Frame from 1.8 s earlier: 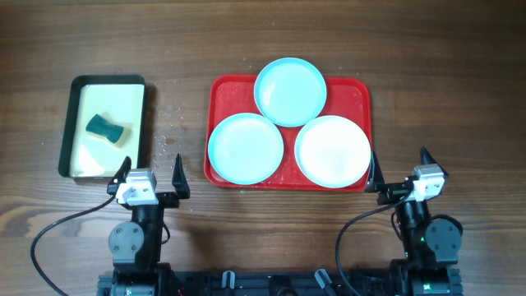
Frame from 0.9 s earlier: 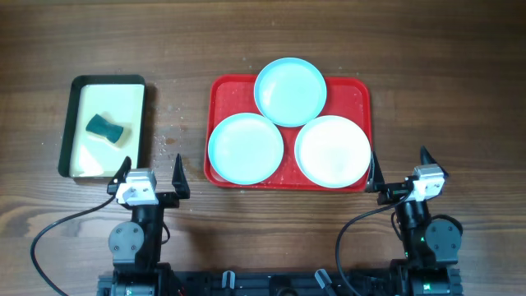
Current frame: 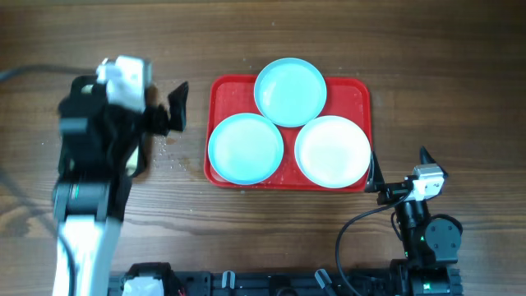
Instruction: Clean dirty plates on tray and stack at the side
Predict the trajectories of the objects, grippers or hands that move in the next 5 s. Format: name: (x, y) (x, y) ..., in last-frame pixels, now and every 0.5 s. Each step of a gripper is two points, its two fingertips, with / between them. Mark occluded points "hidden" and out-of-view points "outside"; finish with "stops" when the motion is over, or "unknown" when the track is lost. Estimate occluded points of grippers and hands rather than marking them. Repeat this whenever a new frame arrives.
green and yellow sponge: hidden (106, 129) (106, 129) (106, 129) (106, 128) (105, 127) (103, 128) (98, 118) (89, 96) (171, 121) (237, 141)
robot's left gripper: (134, 73)/(184, 83) (95, 69)/(137, 53) (94, 123)/(118, 94) (98, 137)/(110, 117) (113, 150)/(128, 124) (104, 144)/(122, 113) (108, 134)/(108, 134) (93, 111)/(93, 111) (88, 88)/(88, 88) (118, 80)/(118, 80) (241, 126)/(241, 126)
robot's right gripper: (374, 152)/(419, 147) (374, 152)/(419, 147) (374, 152)/(419, 147) (374, 152)/(419, 147) (374, 152)/(419, 147) (374, 152)/(419, 147) (374, 152)/(419, 147) (374, 152)/(419, 147) (374, 152)/(419, 147) (374, 152)/(419, 147) (388, 159)/(449, 145)

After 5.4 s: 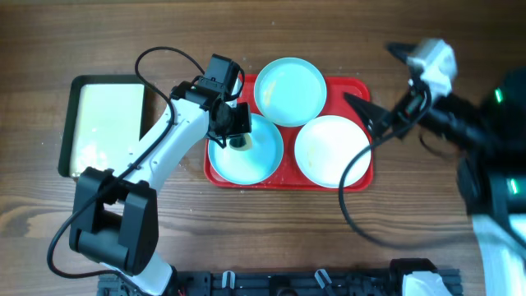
green and yellow sponge: (239, 141) (238, 140) (238, 140) (238, 142) (238, 151) (237, 155) (235, 156) (233, 158) (237, 150) (239, 146) hidden
light blue plate: (246, 149) (246, 149) (246, 149) (246, 149) (246, 149) (246, 149) (245, 149) (244, 149) (243, 147) (244, 140) (249, 125)
robot's left gripper: (243, 128)/(243, 128) (241, 126)/(241, 126) (240, 126)/(240, 126) (240, 128)/(240, 128) (242, 144)/(245, 144) (228, 141)/(239, 140) (231, 146)/(237, 146) (222, 151)/(222, 151) (234, 133)/(234, 133) (211, 135)/(212, 135) (130, 99)/(130, 99)
robot's right gripper: (344, 93)/(381, 46) (309, 98)/(322, 96) (272, 128)/(281, 125) (278, 139)/(282, 138) (277, 135)/(279, 134) (277, 135)/(279, 134) (277, 135)/(279, 134) (277, 135)/(279, 134) (276, 135)/(278, 134) (277, 134)/(277, 134) (277, 113)/(277, 113)

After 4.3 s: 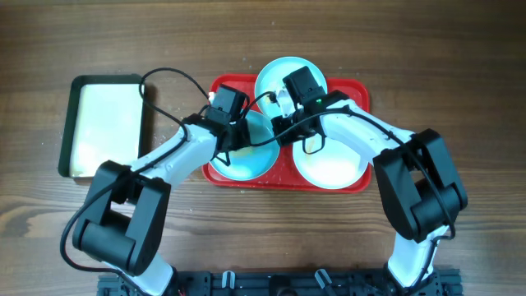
green and yellow sponge: (239, 146) hidden hidden hidden hidden hidden hidden hidden hidden (235, 117) (245, 120)
light blue plate: (242, 146) (247, 131) (251, 116) (244, 99) (299, 72) (383, 76) (419, 91) (416, 99) stops
mint green plate: (290, 91) (290, 91) (290, 91) (290, 91) (290, 91) (290, 91) (290, 91) (290, 91) (280, 96) (249, 118) (249, 118)
robot's left gripper: (236, 136)/(236, 136) (176, 95)/(176, 95) (116, 107)/(116, 107) (116, 107)/(116, 107) (116, 108)/(116, 108) (116, 108)/(116, 108) (117, 108)/(117, 108) (131, 104)/(131, 104) (140, 102)/(140, 102) (236, 104)/(236, 104) (236, 114)/(236, 114)
robot's right gripper: (277, 135)/(277, 134) (276, 130)/(277, 130) (278, 84)/(279, 84) (240, 69)/(240, 68) (299, 63)/(299, 63) (457, 75)/(458, 75) (428, 78)/(455, 92) (304, 88)/(329, 89) (312, 94)/(312, 94) (280, 111)/(283, 110) (281, 110)/(282, 110)

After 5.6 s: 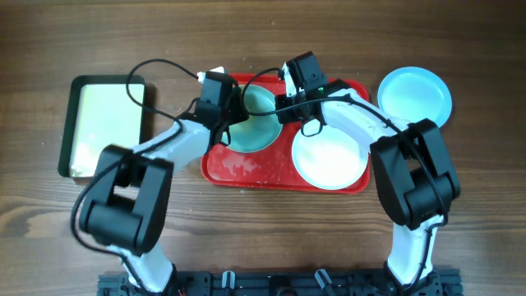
green and yellow sponge: (238, 117) hidden hidden hidden hidden (164, 98) (201, 95) (248, 115) (248, 114) hidden hidden
mint green plate: (248, 118) (248, 121) (254, 91) (261, 86) (264, 127) (259, 124) (249, 119) (251, 116) (250, 115) (248, 114) (246, 109)
robot's left gripper: (237, 103)/(237, 103) (198, 110)/(198, 110) (114, 105)/(114, 105) (104, 116)/(104, 116) (134, 99)/(134, 99) (143, 100)/(143, 100) (187, 92)/(187, 92) (253, 113)/(253, 113) (213, 113)/(213, 113) (245, 104)/(245, 104) (184, 73)/(184, 73)
robot's right gripper: (280, 110)/(282, 110) (277, 112)/(277, 112) (289, 71)/(290, 71) (253, 45)/(253, 44) (291, 90)/(306, 82) (291, 116)/(300, 114) (277, 98)/(277, 98) stops

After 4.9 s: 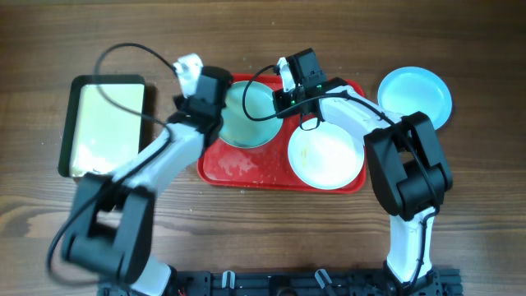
green and yellow sponge: hidden hidden (131, 112) (131, 112) (138, 109) (215, 93) (225, 112) hidden (127, 113) stops
mint green plate: (248, 114) (239, 86) (238, 77) (254, 72) (279, 64) (251, 109) (247, 111) (235, 106) (239, 80) (256, 86) (366, 41)
robot's left gripper: (194, 86)/(194, 86) (130, 93)/(130, 93) (113, 108)/(113, 108) (116, 107)/(116, 107) (127, 102)/(127, 102) (210, 92)/(210, 92) (235, 121)/(235, 121) (179, 80)/(179, 80) (107, 110)/(107, 110) (109, 109)/(109, 109) (114, 108)/(114, 108)
robot's right gripper: (278, 103)/(279, 103) (263, 56)/(263, 56) (238, 50)/(238, 50) (272, 45)/(272, 44) (315, 52)/(316, 52) (282, 97)/(282, 97) (281, 101)/(281, 100) (274, 98)/(275, 98) (235, 52)/(235, 51) (257, 43)/(257, 43) (413, 40)/(413, 41)

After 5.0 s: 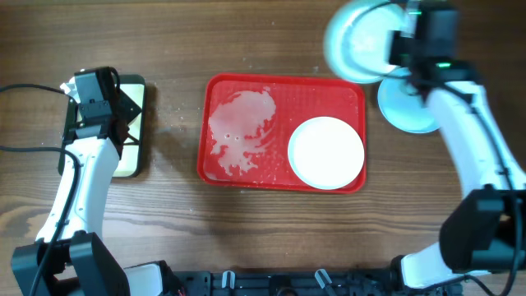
green and yellow sponge: (130, 113) (130, 113) (130, 113) (130, 112) (135, 105) (148, 89) (238, 89) (255, 109) (270, 116) (258, 122) (268, 118)
mint green plate: (366, 41) (422, 83) (414, 99) stops
white plate: (326, 153) (326, 153) (326, 153) (323, 153) (314, 144) (296, 121) (279, 118) (277, 123) stops
robot's left gripper: (114, 108)/(114, 108) (114, 108)/(115, 108) (114, 107)/(114, 107) (116, 106)/(116, 106) (116, 105)/(116, 104) (123, 98)/(123, 98) (232, 88)/(232, 88) (253, 107)/(253, 107) (269, 114)/(269, 114) (241, 118)/(242, 118) (267, 112)/(267, 112)
robot's right gripper: (413, 40)/(413, 41) (462, 89)/(463, 90) (365, 91)/(389, 93) (335, 132)/(353, 128) (342, 149)/(356, 148) (335, 130)/(335, 130) (305, 108)/(315, 107) (310, 113)/(310, 113) stops

